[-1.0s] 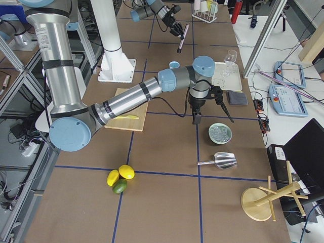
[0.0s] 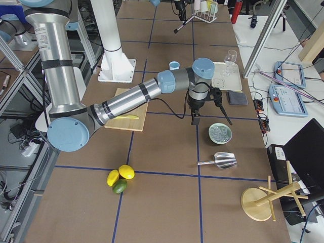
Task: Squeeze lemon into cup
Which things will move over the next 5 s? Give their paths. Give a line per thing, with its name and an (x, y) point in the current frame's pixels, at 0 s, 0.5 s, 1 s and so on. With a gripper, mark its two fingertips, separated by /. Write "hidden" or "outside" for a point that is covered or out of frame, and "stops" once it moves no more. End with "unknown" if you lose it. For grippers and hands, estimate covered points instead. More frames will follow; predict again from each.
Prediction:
metal muddler with black tip: (184, 24) (179, 24) (175, 25) (173, 29) (174, 32) (175, 35) stops
robot's left gripper: (186, 23)/(185, 25) (179, 21)/(179, 23) (176, 24)/(176, 26) (174, 28)/(174, 30) (174, 30)/(174, 32) (176, 30)/(176, 34) (181, 22)/(181, 28) outside/(192, 4) outside outside outside
robot's right gripper: (191, 109)/(193, 124) (191, 109)/(193, 123) (192, 108)/(194, 123) (192, 108)/(195, 122) (192, 108)/(195, 123) (192, 108)/(195, 122) (193, 107)/(196, 122) (192, 108)/(195, 123) (189, 120)/(190, 135) (183, 138)/(183, 155) (179, 142)/(178, 160)

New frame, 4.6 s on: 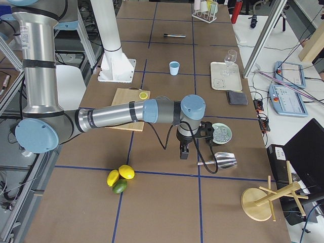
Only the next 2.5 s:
robot's right gripper: (182, 139)/(182, 156) (179, 143)/(178, 161) (179, 151)/(179, 168) (181, 154)/(181, 171) stops

